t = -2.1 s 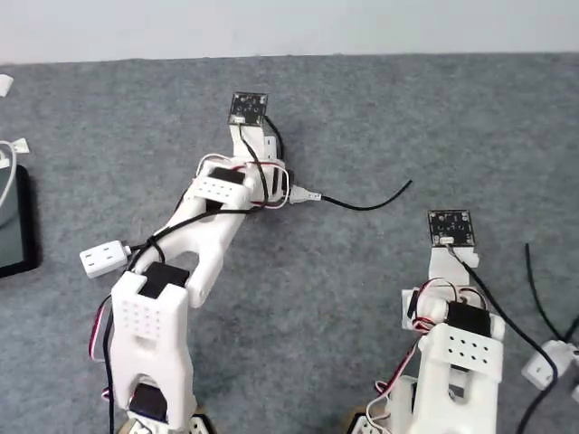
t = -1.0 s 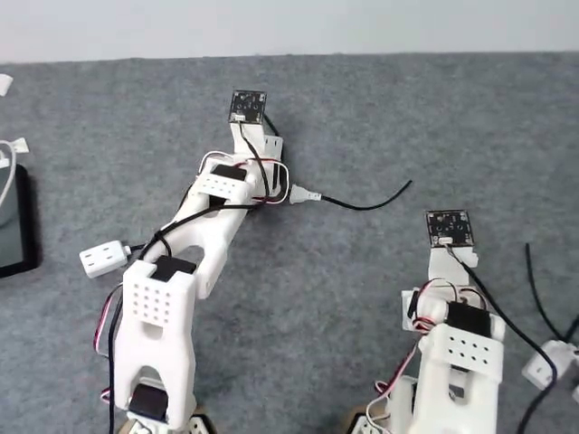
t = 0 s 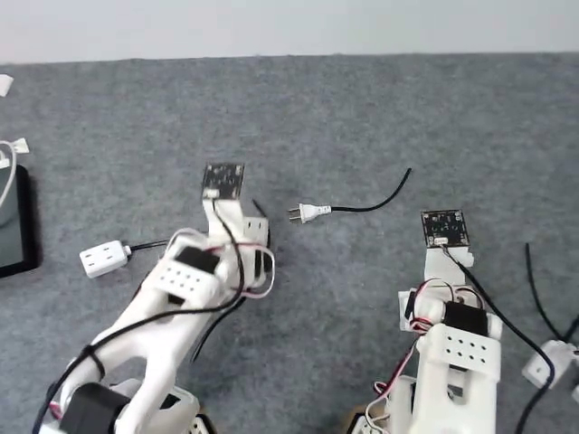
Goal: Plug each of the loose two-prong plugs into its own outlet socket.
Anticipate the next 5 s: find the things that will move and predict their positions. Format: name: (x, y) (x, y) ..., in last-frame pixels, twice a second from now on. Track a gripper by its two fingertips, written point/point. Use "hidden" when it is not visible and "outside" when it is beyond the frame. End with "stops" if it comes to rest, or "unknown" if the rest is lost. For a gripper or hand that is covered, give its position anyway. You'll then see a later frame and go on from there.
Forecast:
white outlet socket with cord: (255, 240) (247, 251) (247, 251) (247, 251) (247, 251) (242, 251) (236, 251) (231, 252) (231, 252) (235, 253) (246, 260)
white two-prong plug with cord: hidden (236, 303) (236, 303) (236, 303) (236, 303) (241, 301) (246, 299) (276, 273) (324, 265) (327, 263) (329, 266)
left gripper: (241, 251)/(269, 252) (231, 269)/(290, 270) (188, 282)/(254, 272) (159, 294)/(219, 269) (159, 294)/(219, 269) (160, 293)/(219, 269) (161, 292)/(219, 269) (181, 291)/(244, 276) (198, 274)/(257, 256) (217, 262)/(265, 247) (233, 257)/(266, 253)
right gripper: (432, 307)/(419, 307) (431, 309)/(418, 309) (409, 303)/(396, 304) (329, 288)/(313, 293) (286, 251)/(260, 253) (282, 247)/(262, 249) (282, 242)/(267, 244) (321, 232)/(310, 233) (372, 242)/(361, 239) (373, 241)/(362, 239) (376, 244)/(365, 241)

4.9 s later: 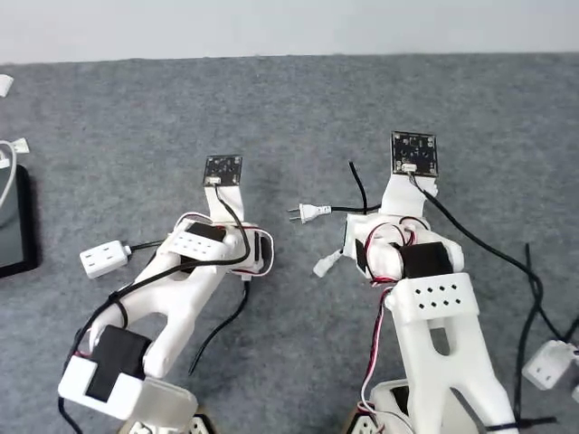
white outlet socket with cord: (245, 256) (250, 278) stops
white two-prong plug with cord: (327, 264) (339, 275) (338, 279) (336, 280) (337, 281) (338, 282) (339, 284) (340, 292) (349, 294) stops
left gripper: (233, 253)/(265, 249) (236, 272)/(269, 270) (233, 275)/(293, 269) (225, 276)/(291, 269) (212, 281)/(280, 274) (212, 282)/(280, 276) (212, 283)/(280, 277) (212, 283)/(280, 279) stops
right gripper: (373, 241)/(362, 239) (389, 253)/(378, 252) (400, 258)/(382, 256) (401, 249)/(372, 244) (393, 251)/(364, 242) (366, 265)/(338, 255) (363, 272)/(335, 262) (359, 277)/(332, 271) (357, 274)/(335, 278) (364, 276)/(339, 277) (361, 281)/(339, 280)

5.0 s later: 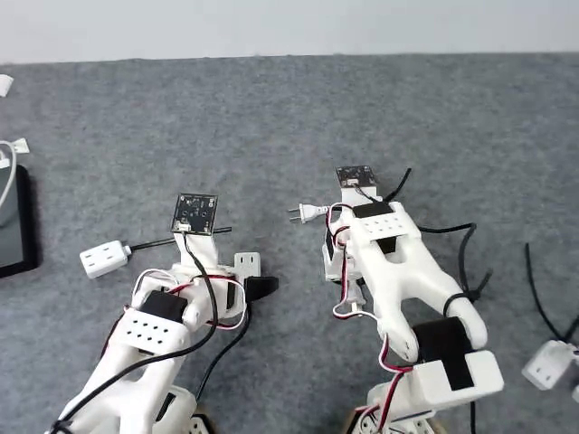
left gripper: (212, 285)/(279, 283) (212, 285)/(279, 283) (212, 285)/(279, 283) (212, 285)/(279, 284) (212, 286)/(279, 285) (212, 286)/(279, 285) (210, 289)/(226, 291) (207, 291)/(221, 296) (200, 298)/(213, 304) (186, 305)/(198, 311) (161, 297)/(175, 299)
right gripper: (361, 281)/(339, 280) (361, 282)/(340, 281) (361, 283)/(341, 282) (359, 284)/(340, 283) (356, 286)/(337, 285) (357, 280)/(340, 280) (344, 280)/(328, 287) (317, 296)/(304, 307) (306, 299)/(294, 311) (299, 290)/(286, 300) (268, 268)/(255, 278)

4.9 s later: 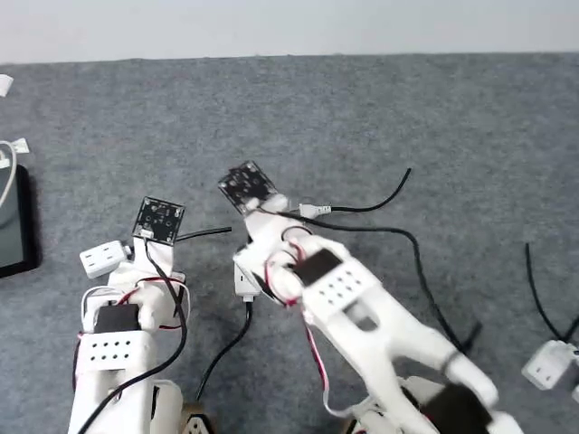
white outlet socket with cord: (248, 275) (247, 274) (247, 274) (247, 274) (246, 278) (246, 278) (245, 278) (254, 276) (332, 266) hidden hidden
left gripper: (161, 297)/(175, 299) (161, 297)/(175, 299) (161, 297)/(175, 299) (161, 297)/(175, 299) (161, 297)/(175, 299) (161, 297)/(175, 299) (154, 297)/(169, 298) (149, 297)/(164, 297) (148, 297)/(164, 295) (140, 293)/(176, 272) (119, 288)/(160, 249)
right gripper: (270, 269)/(256, 278) (263, 264)/(249, 275) (257, 262)/(243, 273) (255, 266)/(242, 277) (254, 269)/(241, 279) (257, 268)/(242, 278) (252, 272)/(232, 281) (259, 271)/(235, 278) (340, 253)/(319, 257) (485, 281)/(468, 273) (516, 296)/(498, 285)

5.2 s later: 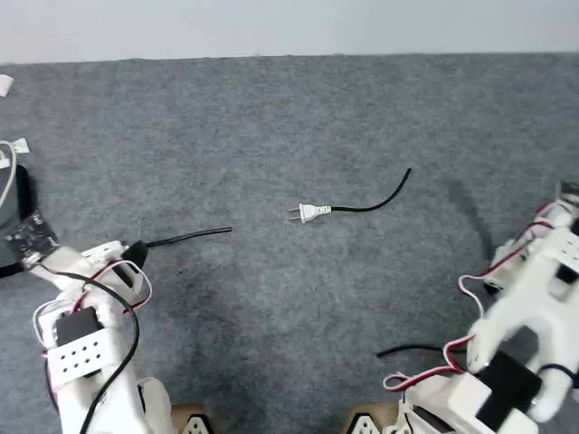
white outlet socket with cord: (104, 259) (104, 259) (109, 246) (118, 240) (142, 227) (172, 219) (170, 218) (168, 218) (171, 216) (203, 234) (239, 251)
left gripper: (109, 286)/(145, 242) (102, 274)/(142, 238) (100, 259)/(138, 218) (110, 254)/(152, 226) (130, 238)/(165, 233) (164, 227)/(202, 222) (171, 231)/(224, 219) (155, 220)/(209, 201) (157, 211)/(196, 203) (188, 230)/(225, 228) (224, 248)/(260, 248)
right gripper: (509, 294)/(489, 284) (479, 286)/(452, 273) (474, 283)/(449, 273) (471, 283)/(447, 274) (455, 285)/(439, 279) (447, 284)/(431, 279) stops

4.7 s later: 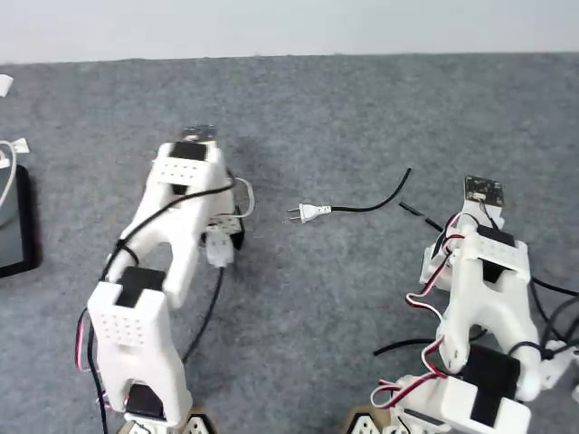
white outlet socket with cord: (218, 243) (253, 256) (254, 259) (250, 261) (245, 259) stops
left gripper: (204, 241)/(240, 241) (238, 252)/(273, 253) (239, 253)/(274, 253) (235, 255)/(272, 255) (232, 256)/(271, 253) (218, 252)/(252, 247) (169, 258)/(201, 248) (164, 265)/(197, 256) (159, 271)/(192, 264) (156, 277)/(189, 270) (156, 277)/(189, 270)
right gripper: (447, 284)/(431, 279) (447, 284)/(431, 279) (447, 284)/(431, 279) (447, 284)/(431, 279) (447, 284)/(431, 279) (447, 284)/(430, 279) (437, 278)/(422, 269) (397, 249)/(381, 237) (358, 220)/(340, 205) (326, 199)/(307, 182) (326, 209)/(308, 191)

